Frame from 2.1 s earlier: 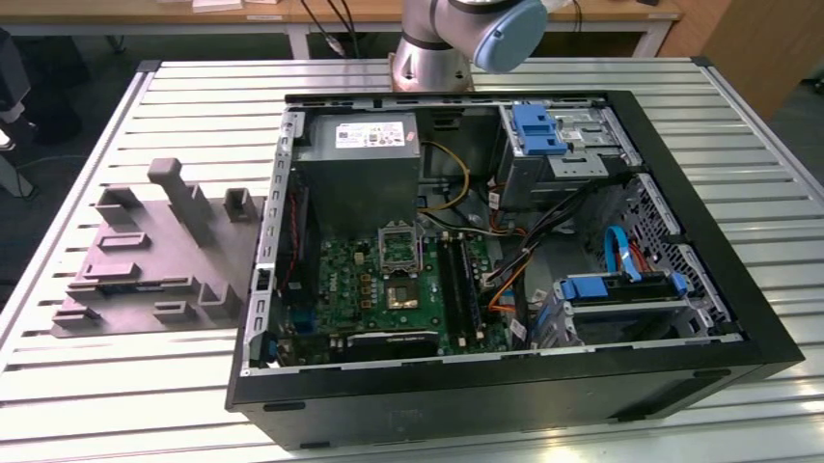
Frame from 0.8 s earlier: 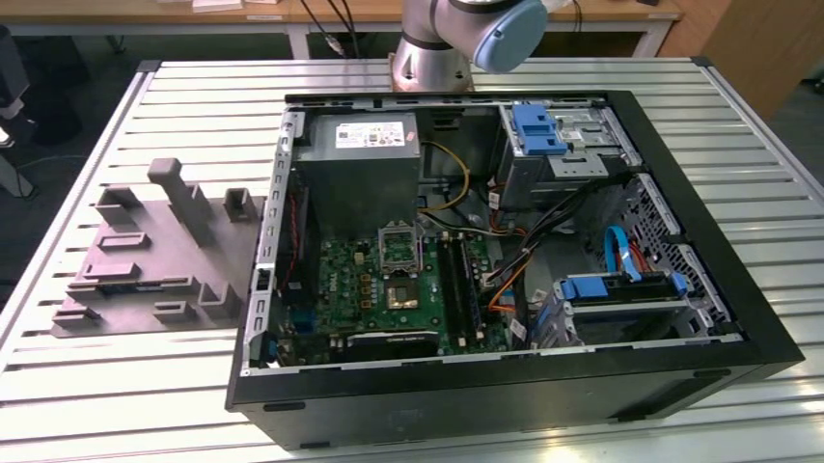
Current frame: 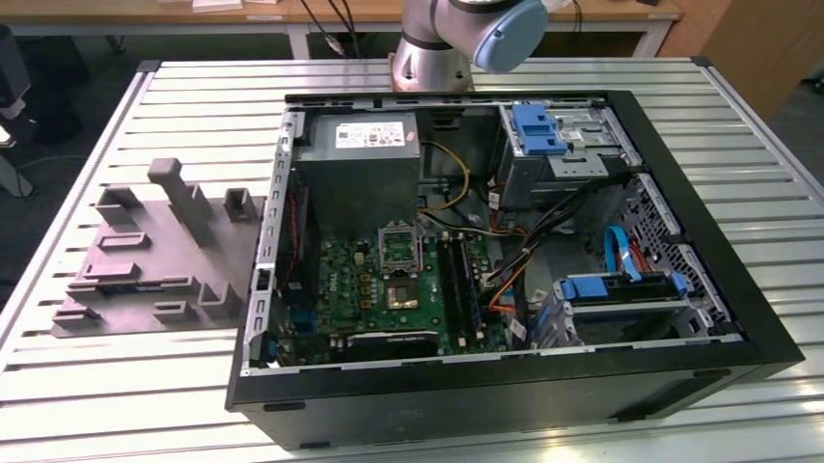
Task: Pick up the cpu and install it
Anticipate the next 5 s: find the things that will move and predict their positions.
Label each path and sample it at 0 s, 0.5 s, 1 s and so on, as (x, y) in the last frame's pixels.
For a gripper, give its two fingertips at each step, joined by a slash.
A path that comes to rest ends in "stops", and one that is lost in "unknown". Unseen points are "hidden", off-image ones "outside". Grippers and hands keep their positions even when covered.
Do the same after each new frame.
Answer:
gripper: (31, 146)/outside (32, 146)/outside (33, 146)/outside (34, 146)/outside (36, 146)/outside (37, 146)/outside (38, 146)/outside (40, 146)/outside (42, 146)/(1, 147) stops

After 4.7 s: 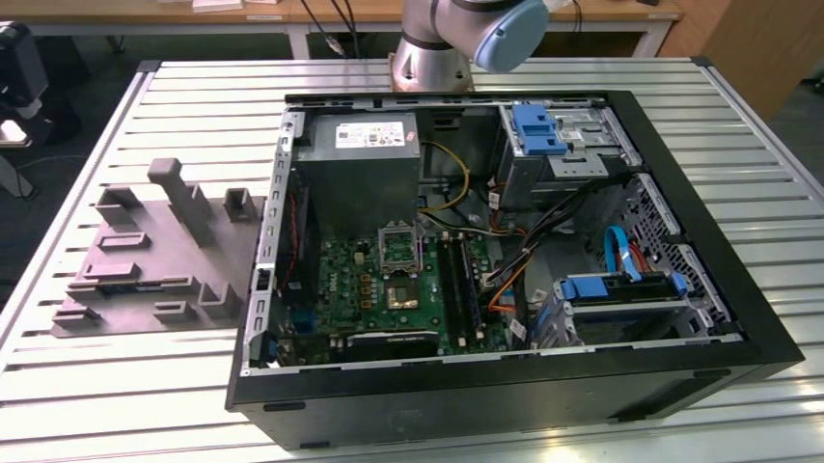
square silver CPU chip: (9, 132) (11, 132) (14, 132) (15, 132) (18, 132) (20, 132) stops
gripper: (46, 146)/(5, 147) (49, 145)/(8, 147) (51, 145)/(10, 147) (53, 145)/(12, 147) (55, 145)/(14, 147) (56, 145)/(15, 147) (56, 145)/(16, 147) stops

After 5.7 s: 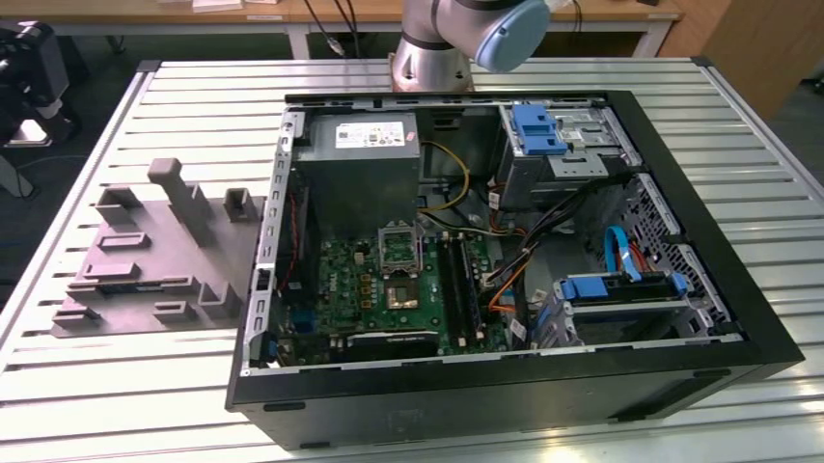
square silver CPU chip: (28, 132) (30, 132) (33, 132) (36, 132) (40, 132) (45, 132) (54, 132) (62, 131) (68, 131) (74, 131) (78, 131)
gripper: (65, 145)/(24, 146) (66, 145)/(25, 146) (68, 144)/(28, 146) (71, 144)/(30, 146) (73, 144)/(32, 146) (79, 144)/(39, 146) (87, 144)/(47, 145) (96, 143)/(56, 145) (103, 143)/(62, 145) (106, 143)/(66, 145) (109, 143)/(69, 145)

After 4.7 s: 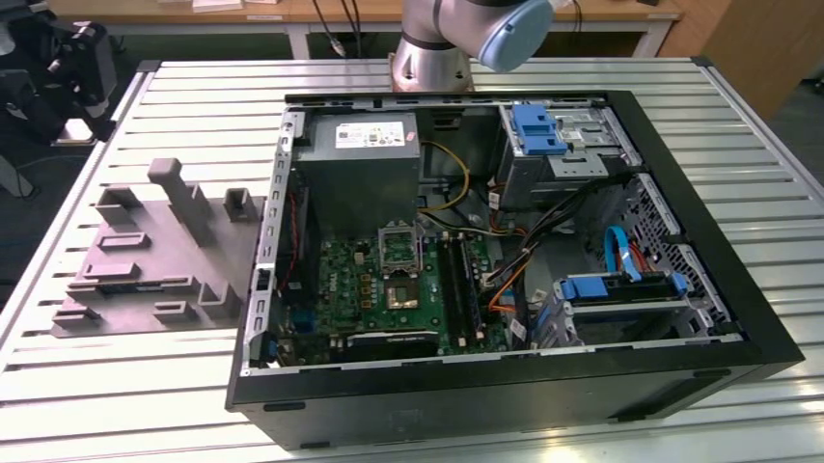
square silver CPU chip: (76, 131) (79, 131) (81, 131) (84, 131) (85, 131) (87, 131) (88, 131) stops
gripper: (108, 143)/(67, 145) (111, 143)/(70, 144) (114, 143)/(73, 144) (116, 142)/(75, 144) (118, 142)/(77, 144) (119, 142)/(79, 144) (120, 142)/(80, 144) stops

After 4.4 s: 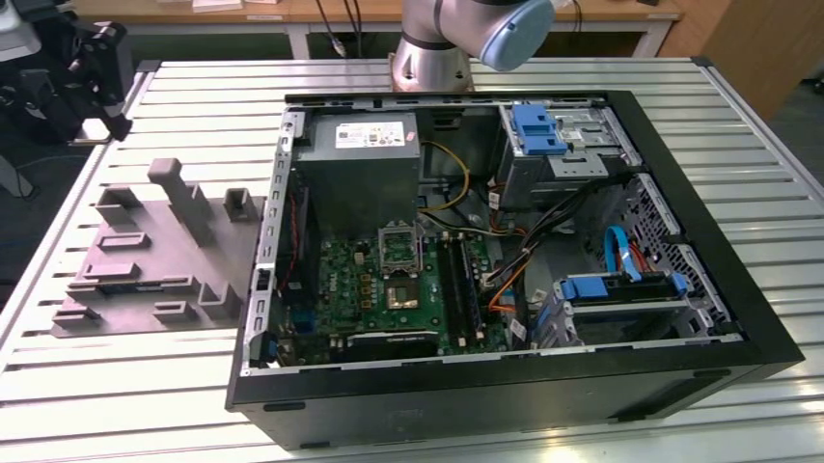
square silver CPU chip: (93, 131) (94, 131) (95, 131) (96, 131) (98, 131) (100, 130) (104, 130) (115, 130) (131, 130) (155, 129) (180, 128)
gripper: (124, 142)/(84, 144) (126, 142)/(85, 144) (127, 142)/(87, 144) (128, 142)/(88, 144) (129, 142)/(89, 144) (131, 142)/(91, 143) (135, 142)/(95, 143) (143, 141)/(103, 143) (160, 140)/(120, 142) (184, 139)/(144, 141) (209, 138)/(169, 140)

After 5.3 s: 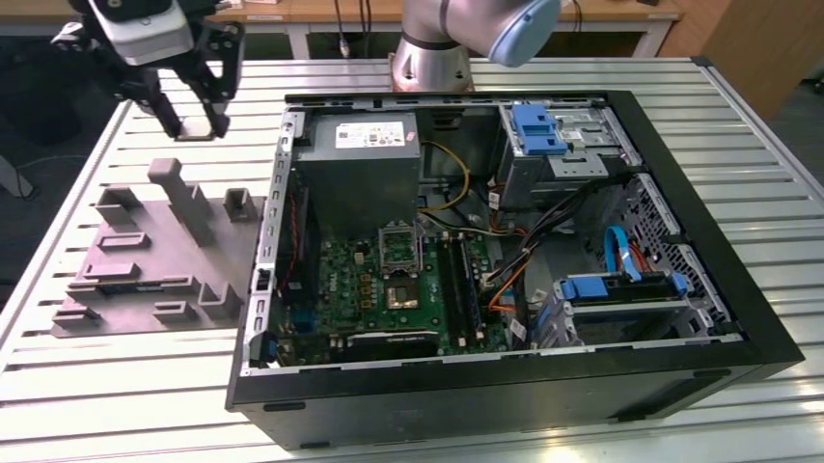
square silver CPU chip: (196, 127) (221, 127) (245, 126) (268, 125) (292, 125) (315, 124) (337, 123) (355, 123) (374, 122) (388, 122) (397, 122)
gripper: (223, 137)/(184, 139) (248, 136)/(208, 138) (272, 135)/(233, 137) (296, 134)/(256, 135) (319, 133)/(280, 134) (343, 132)/(304, 133) (358, 131)/(320, 132) (376, 130)/(338, 132) (397, 129)/(358, 131) (411, 128)/(373, 130) (418, 128)/(380, 130)

